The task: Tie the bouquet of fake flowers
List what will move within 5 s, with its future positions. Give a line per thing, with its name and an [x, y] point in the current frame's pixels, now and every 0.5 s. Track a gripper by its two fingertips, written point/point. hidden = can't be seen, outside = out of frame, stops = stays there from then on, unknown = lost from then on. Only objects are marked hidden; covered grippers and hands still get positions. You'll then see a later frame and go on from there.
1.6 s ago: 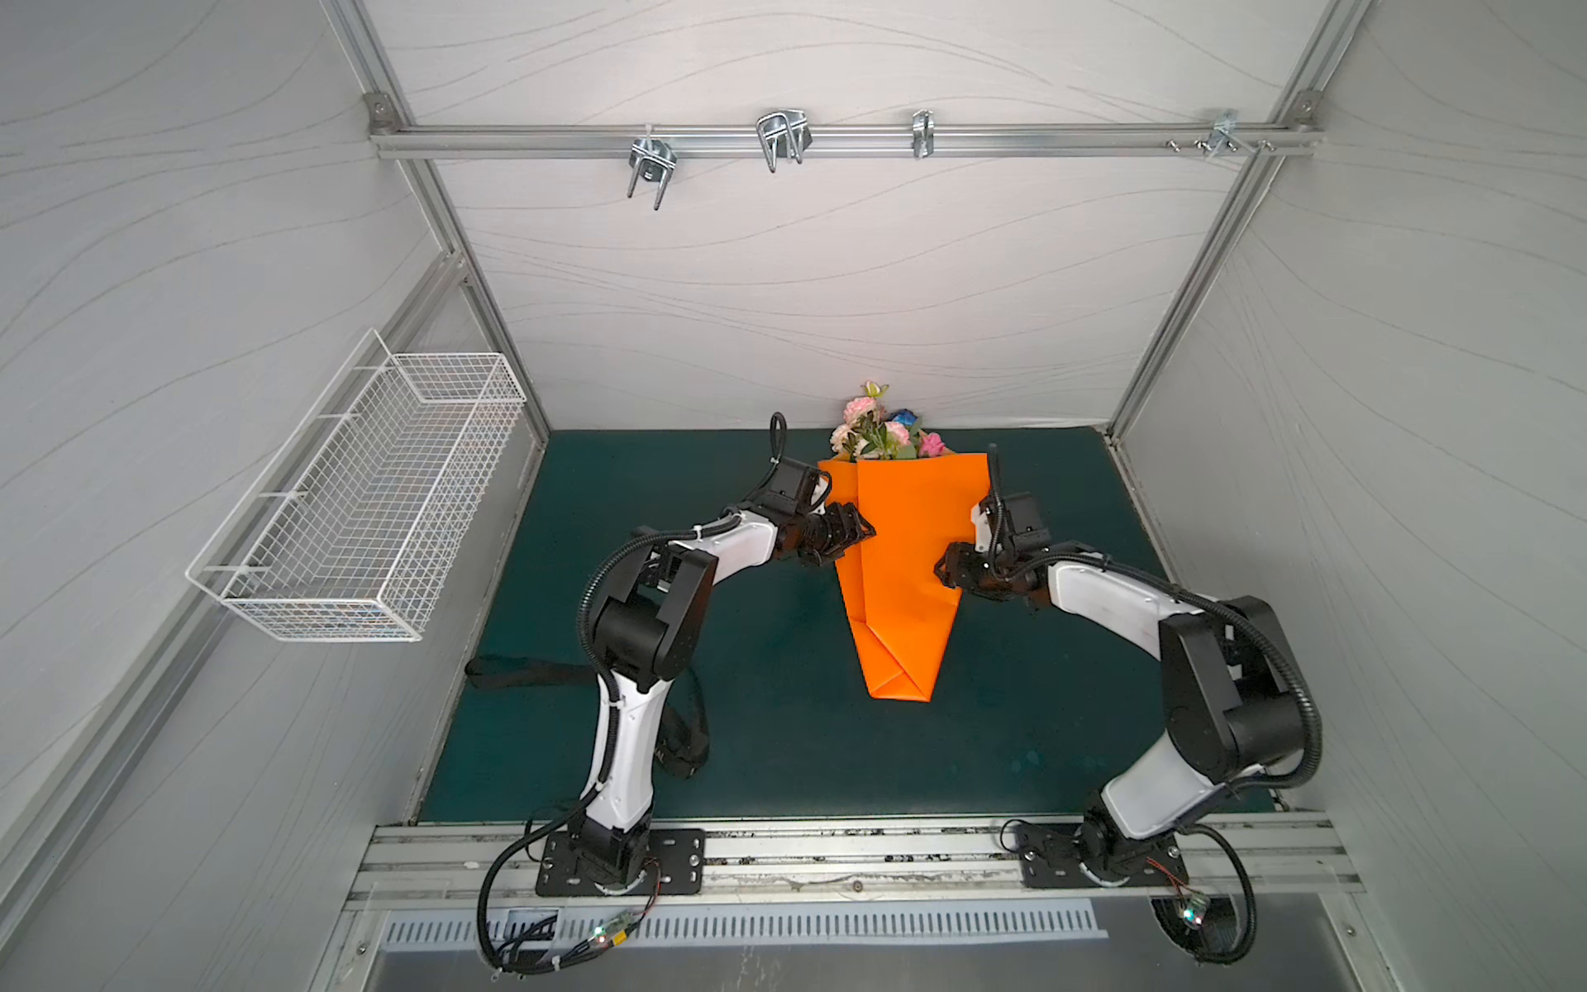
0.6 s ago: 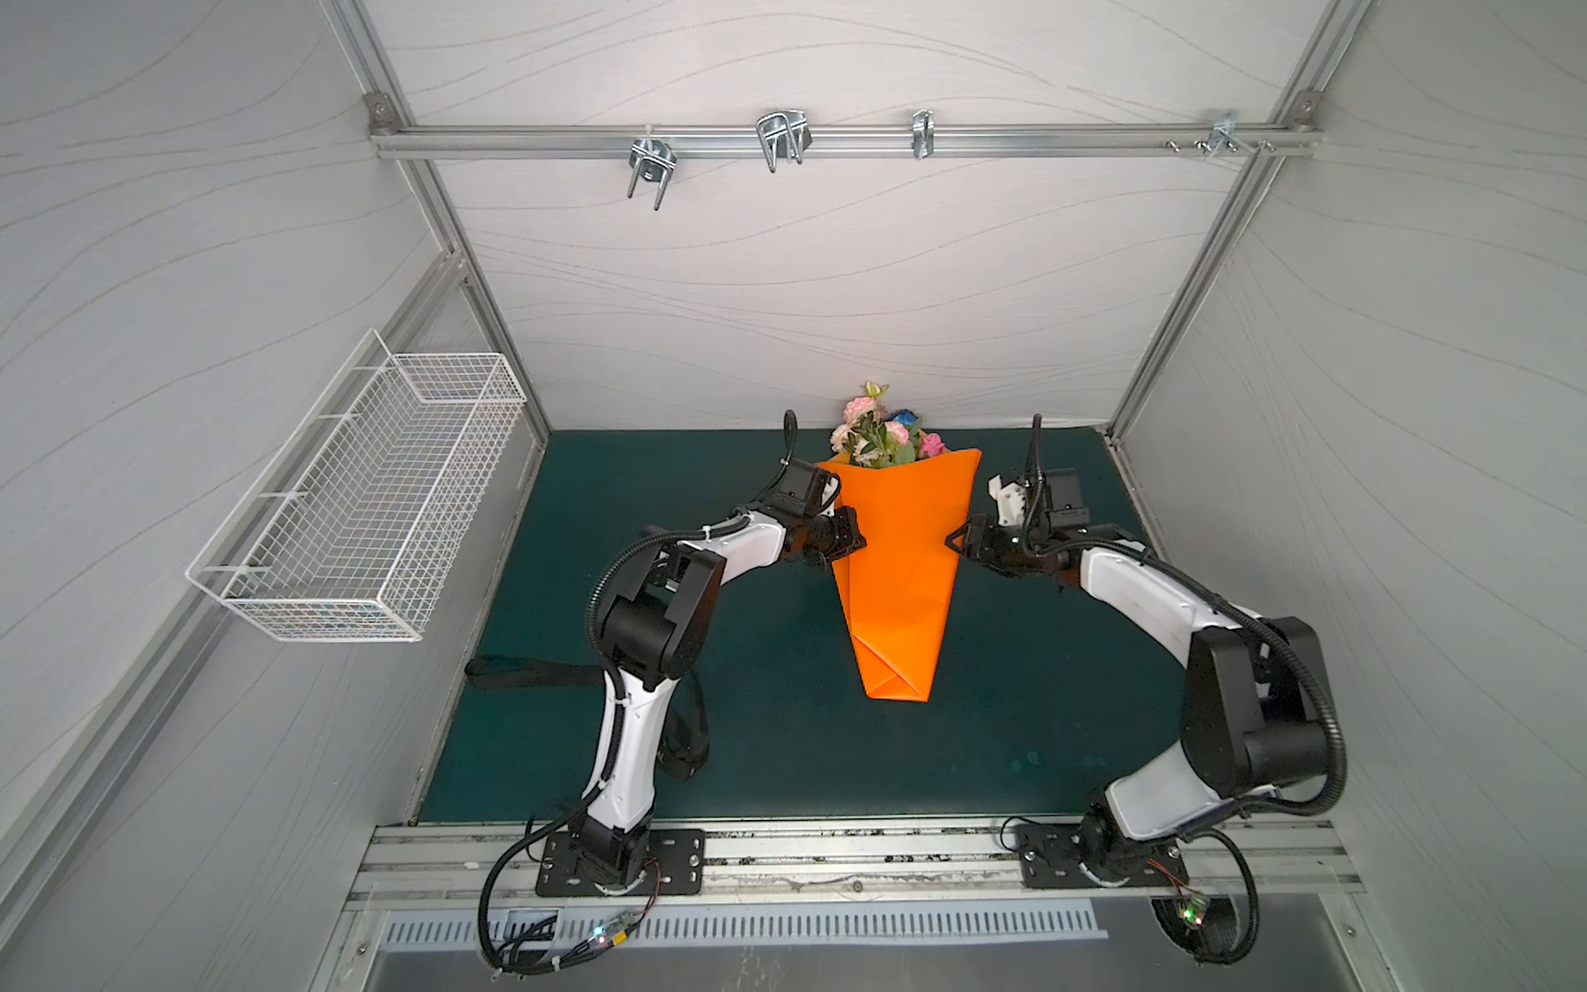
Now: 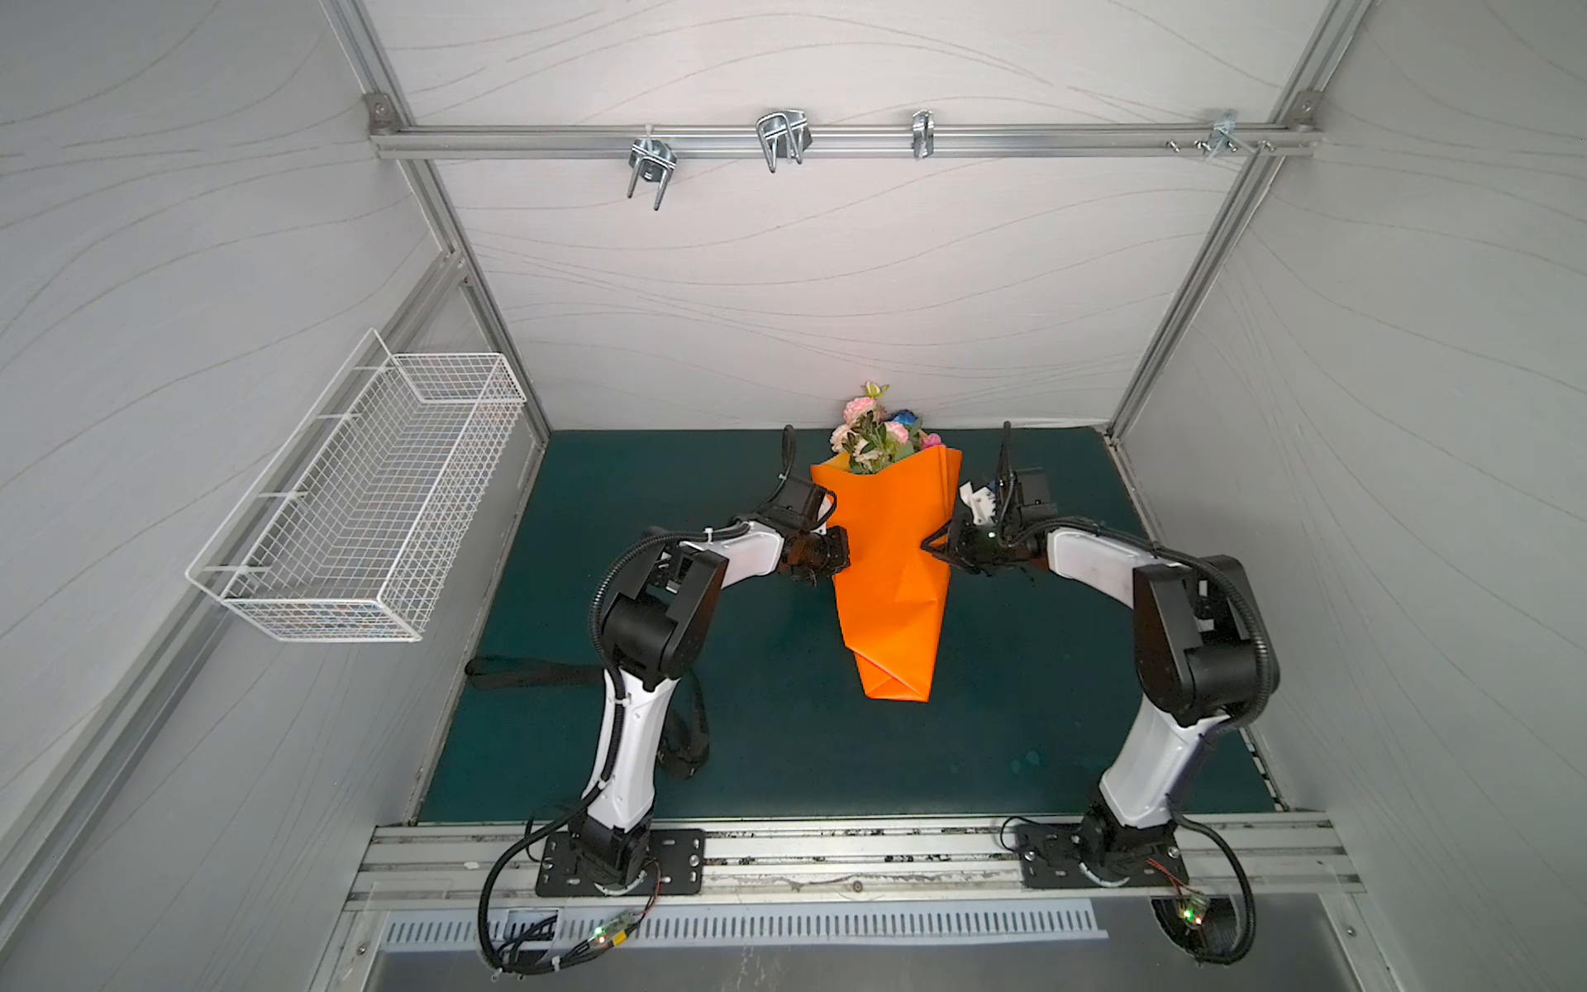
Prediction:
robot's left gripper: [851, 561]/[851, 561] [850, 561]/[850, 561] [850, 562]/[850, 562] [850, 562]/[851, 562] [850, 563]/[850, 563] [849, 565]/[849, 564] [848, 564]/[848, 564] [843, 566]/[849, 564] [795, 556]/[811, 548] [813, 564]/[838, 549] [832, 547]/[833, 547]
robot's right gripper: [924, 544]/[934, 551] [933, 528]/[944, 535] [961, 490]/[972, 499] [932, 513]/[940, 520] [951, 498]/[958, 505] [976, 472]/[984, 480] [953, 490]/[962, 497] [885, 562]/[895, 567] stops

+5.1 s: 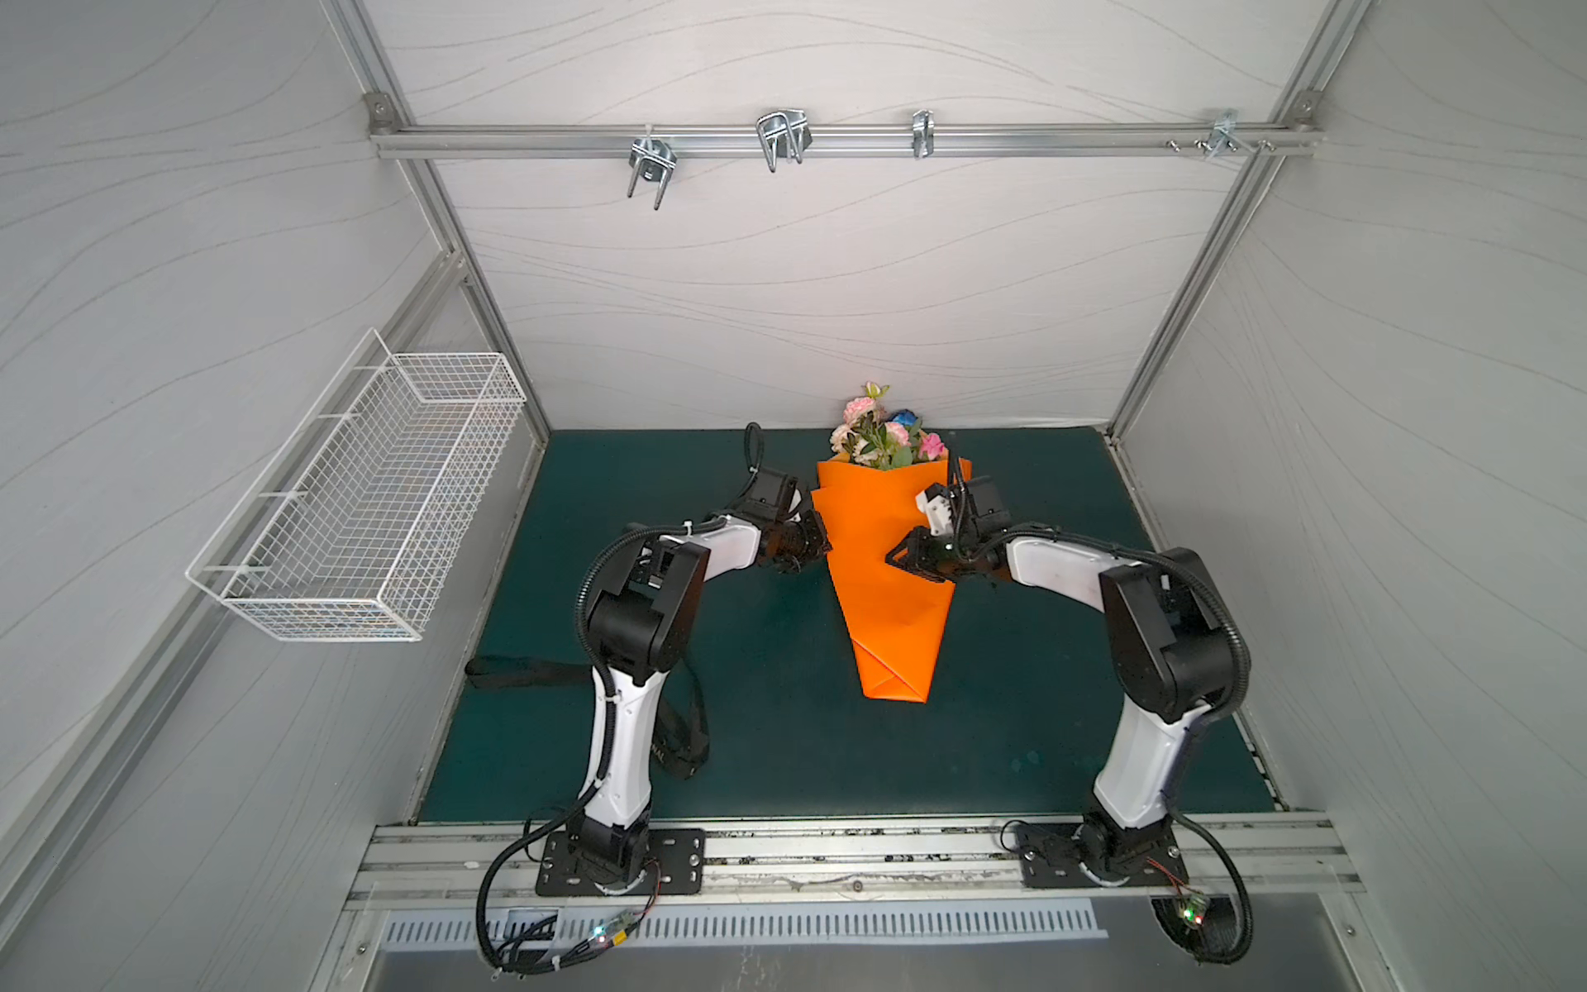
robot's left gripper: [832, 547]/[832, 546] [836, 541]/[836, 541] [825, 543]/[837, 536] [824, 549]/[835, 544] [846, 592]/[847, 592] [852, 586]/[852, 586] [859, 601]/[859, 601] [868, 633]/[868, 633] stops
robot's right gripper: [887, 558]/[897, 562] [871, 605]/[883, 606] [876, 656]/[888, 657] [875, 652]/[887, 653] [875, 645]/[887, 646] [876, 663]/[887, 663] [878, 667]/[888, 667] [887, 651]/[898, 653] [923, 573]/[931, 578] [959, 496]/[965, 504] [965, 523]/[984, 541]

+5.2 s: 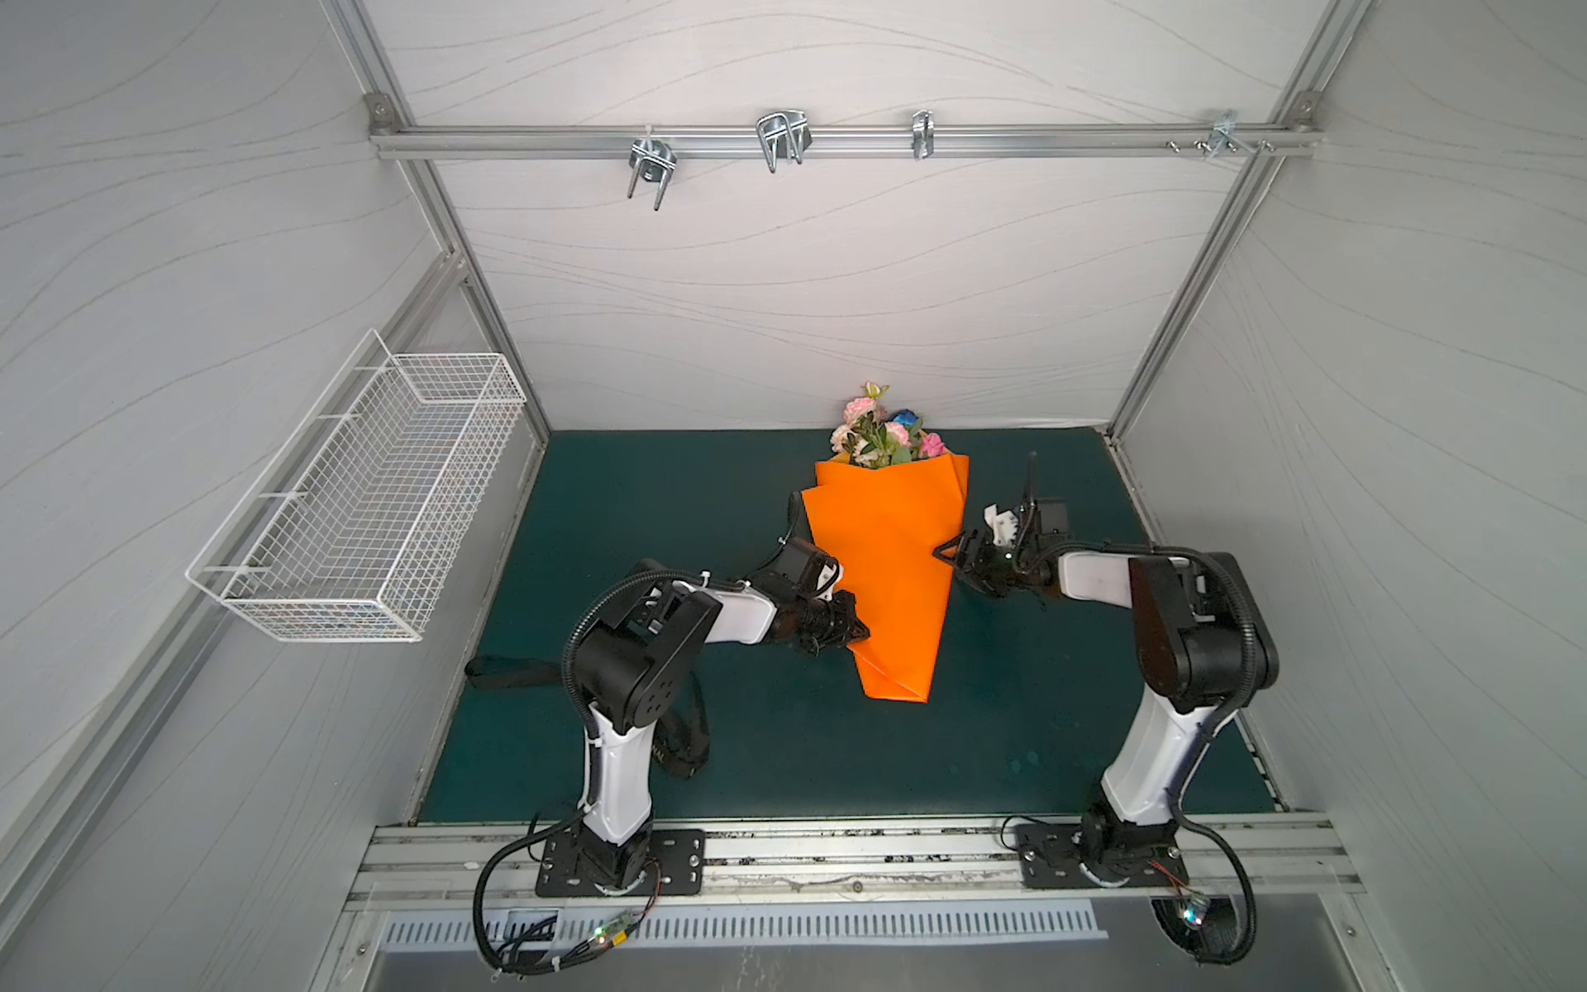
flower bouquet in orange paper: [888, 541] [888, 541] [917, 546] [943, 548] [969, 551] [984, 553] stops
black ribbon: [630, 697] [630, 697] [630, 697] [630, 697] [630, 697] [630, 697] [630, 697] [632, 694] [661, 681] [700, 668] [697, 667]
robot's left gripper: [868, 632]/[868, 632] [864, 618]/[872, 615] [867, 614]/[876, 611] [901, 624]/[912, 620] [881, 616]/[900, 610] [706, 644]/[747, 633] [670, 672]/[713, 658] [652, 667]/[697, 648] [770, 620]/[770, 620] [833, 659]/[877, 681] [688, 617]/[742, 616]
robot's right gripper: [935, 553]/[956, 571] [926, 552]/[939, 563] [964, 565]/[964, 566] [1048, 568]/[1069, 588] [1074, 543]/[1103, 568] [981, 543]/[1025, 552] [970, 550]/[1017, 556] [956, 553]/[1012, 556] [972, 544]/[1031, 548] [964, 547]/[1022, 549] [867, 666]/[911, 629]

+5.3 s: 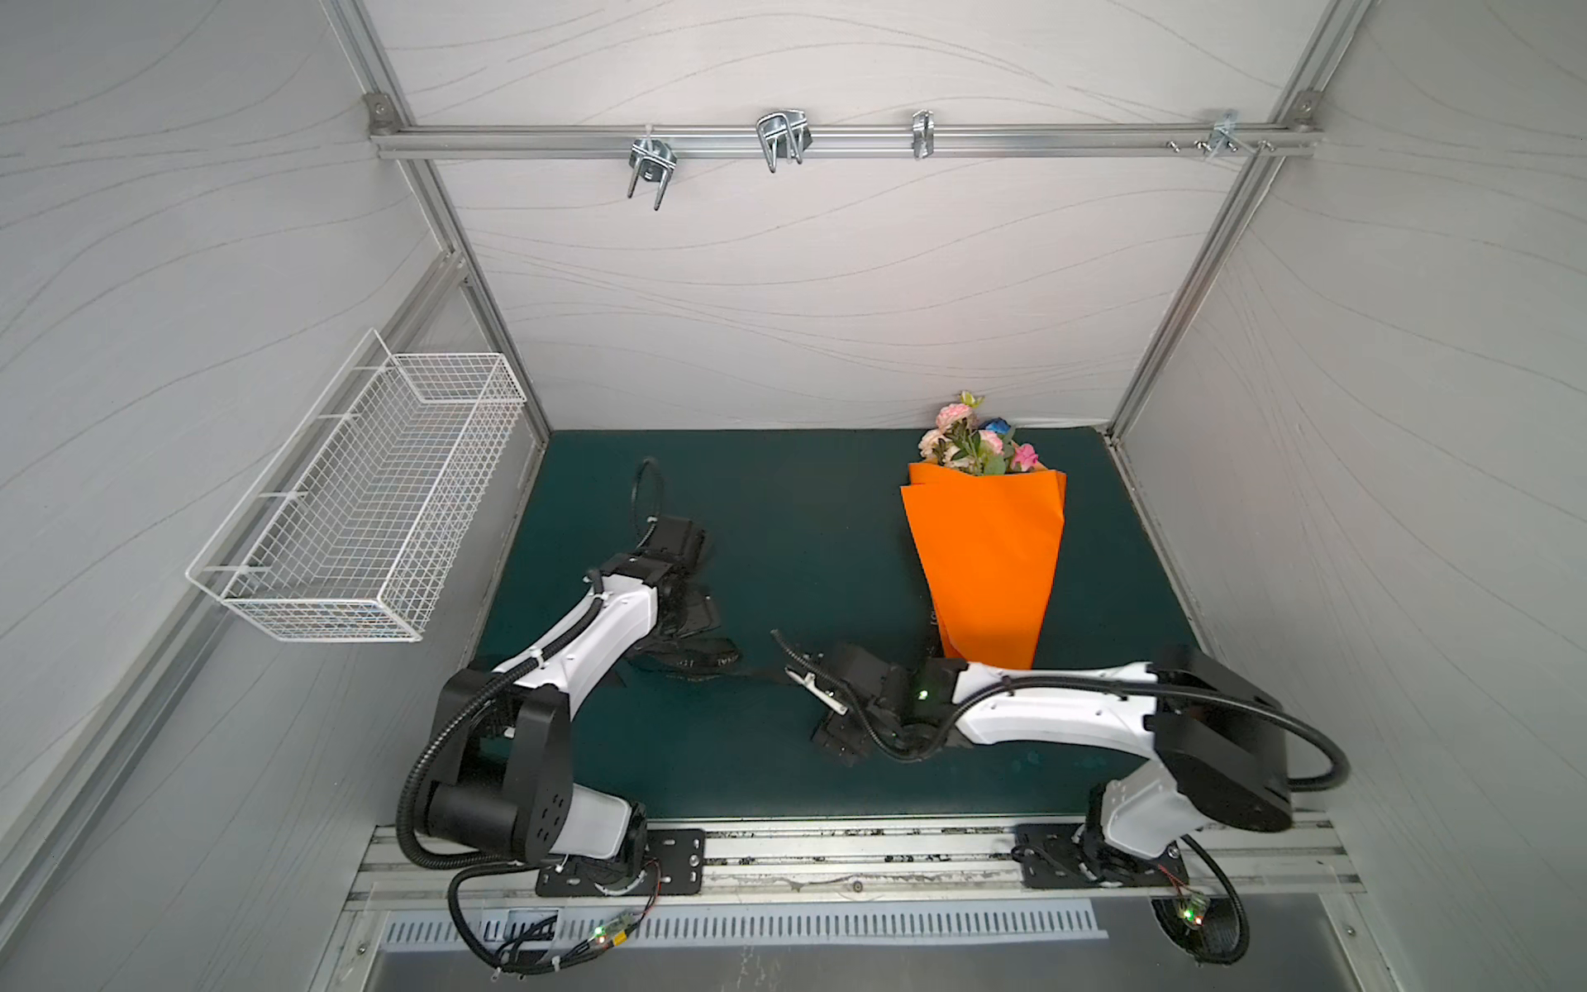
black ribbon: [689, 662] [694, 665] [712, 660] stops
robot's left gripper: [648, 636]/[701, 620] [596, 650]/[647, 618] [605, 661]/[654, 627] [625, 688]/[661, 646] [598, 654]/[622, 612] [601, 644]/[624, 600] [676, 655]/[707, 616] [685, 649]/[719, 611] [797, 596]/[839, 575] [919, 586]/[946, 583] [920, 602]/[928, 601]
robot's right gripper: [818, 727]/[848, 672] [740, 686]/[763, 643] [816, 640]/[816, 640] [850, 665]/[850, 665] [886, 661]/[900, 655] [912, 650]/[930, 644] [921, 653]/[941, 645] [902, 655]/[927, 644] [956, 567]/[1021, 565] [1026, 582]/[1081, 609] [1006, 582]/[1054, 611]

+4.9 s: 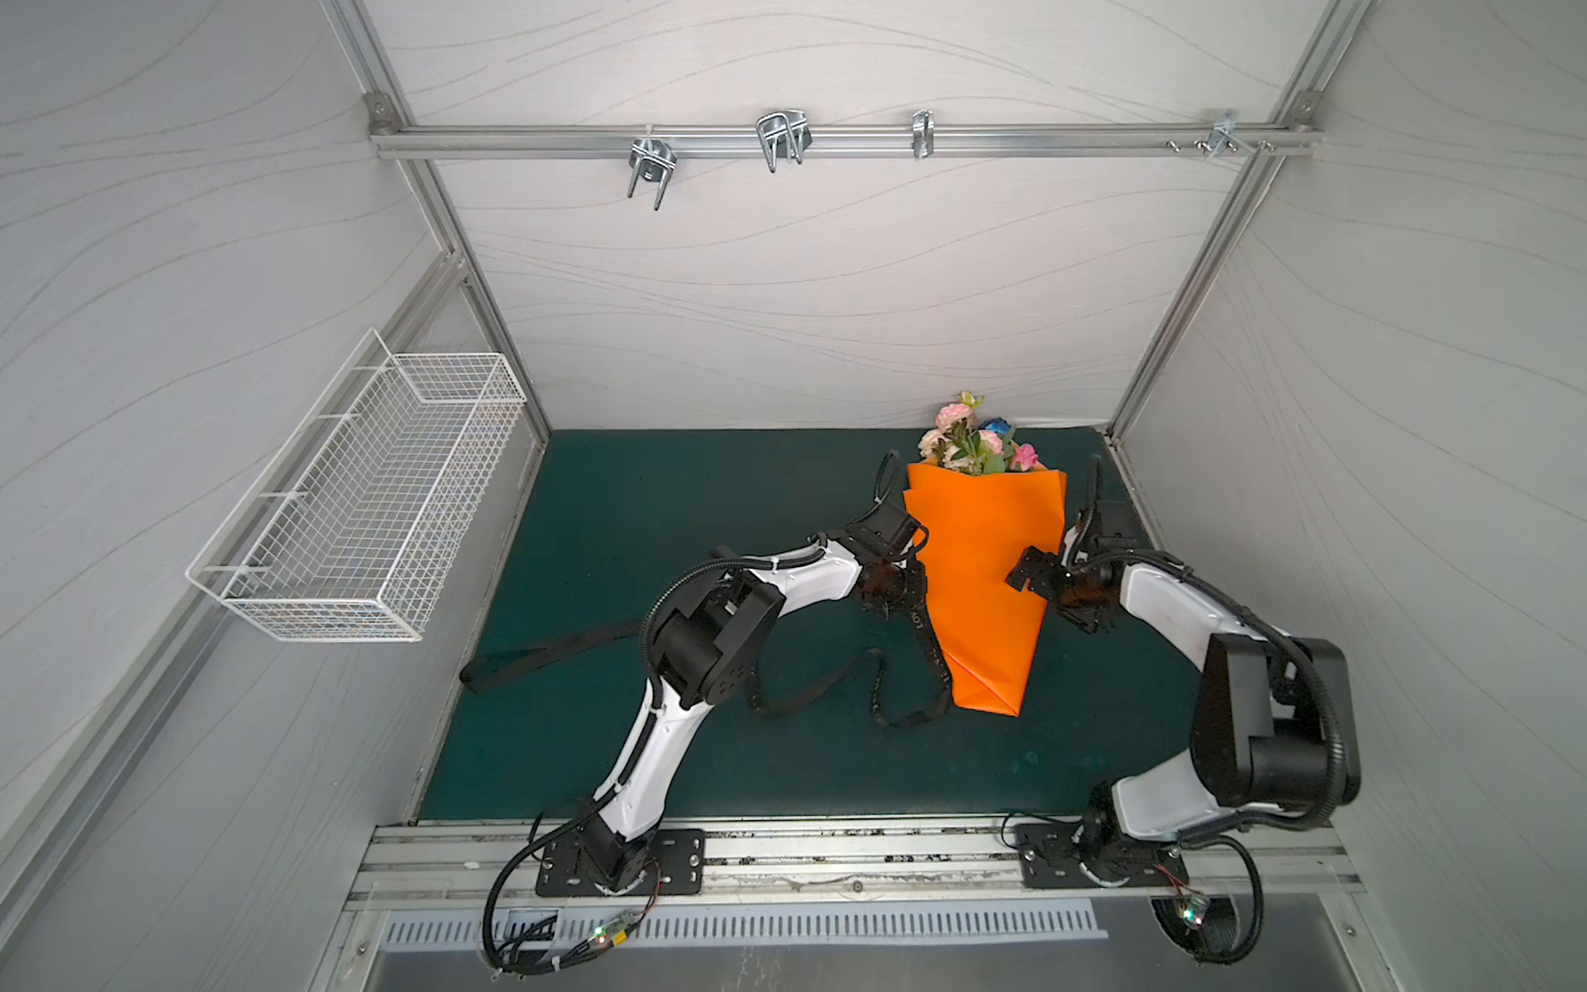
flower bouquet in orange paper: [984, 553] [975, 548] [975, 548] [974, 547] [972, 540] [972, 536] [965, 535] [962, 528] [942, 511] [860, 569] [791, 631]
robot's left gripper: [919, 602]/[927, 601] [924, 601]/[929, 600] [884, 582]/[924, 573] [915, 586]/[933, 583] [932, 590]/[932, 590] [932, 590]/[932, 590] [938, 591]/[939, 591] [866, 570]/[895, 560] [746, 570]/[801, 549] [674, 596]/[734, 572] [679, 640]/[738, 617]
robot's right gripper: [1011, 580]/[1061, 609] [979, 572]/[1027, 595] [982, 573]/[1031, 596] [978, 573]/[1027, 597] [947, 563]/[996, 580] [940, 576]/[993, 584] [955, 584]/[970, 585] [967, 583]/[970, 583] [953, 555]/[956, 555] [834, 621]/[837, 621] [793, 675]/[796, 676]

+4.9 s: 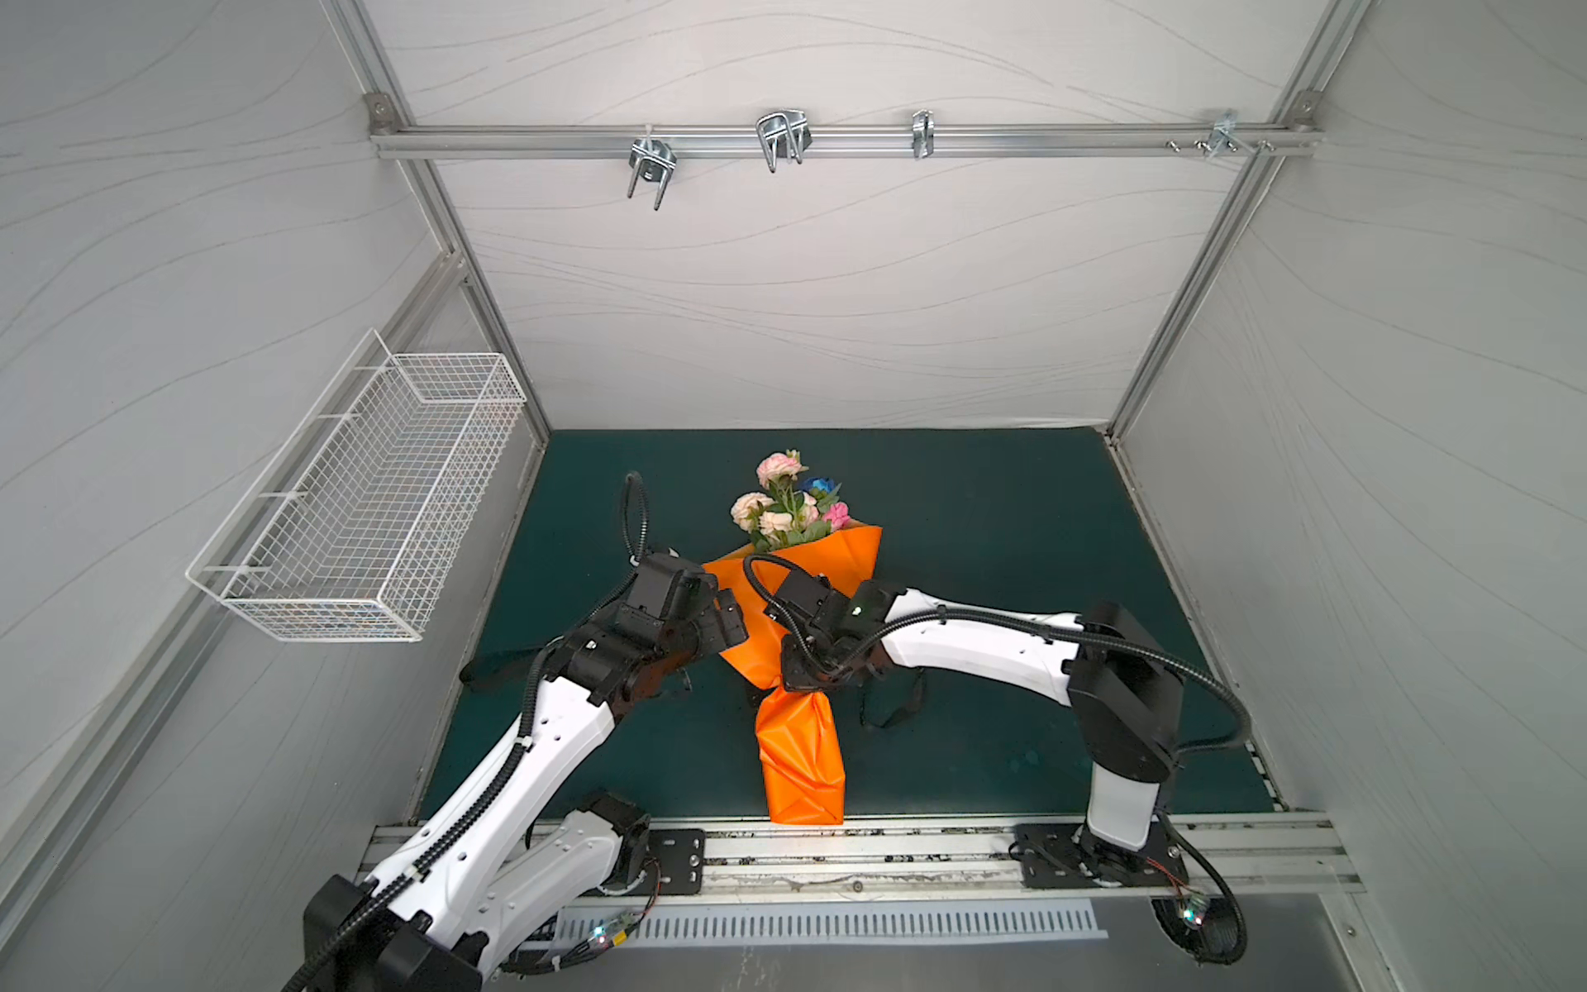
flower bouquet in orange paper: [793, 632] [781, 627] [784, 625] [800, 618] [806, 610] [806, 610] [807, 610] [810, 610] [823, 598] [839, 582] [846, 575]
black ribbon: [719, 662] [719, 662] [719, 662] [719, 662] [719, 662] [723, 660] [749, 645] [766, 636] [760, 635] stops
robot's left gripper: [677, 634]/[737, 612] [700, 657]/[743, 640] [732, 666]/[762, 652] [745, 654]/[761, 647] [747, 643]/[759, 638] [745, 642]/[758, 638] [750, 637]/[759, 635] [730, 650]/[756, 644] [755, 633]/[769, 632] [803, 600]/[803, 600] [761, 594]/[796, 593]
robot's right gripper: [799, 674]/[802, 674] [784, 675]/[786, 675] [768, 671]/[800, 671] [792, 671]/[835, 668] [890, 661]/[936, 665] [919, 652]/[919, 652] [1008, 520]/[1008, 520] [1041, 498]/[1041, 498] [1040, 520]/[1040, 520] [1042, 519]/[1042, 519] [1027, 519]/[1027, 519]

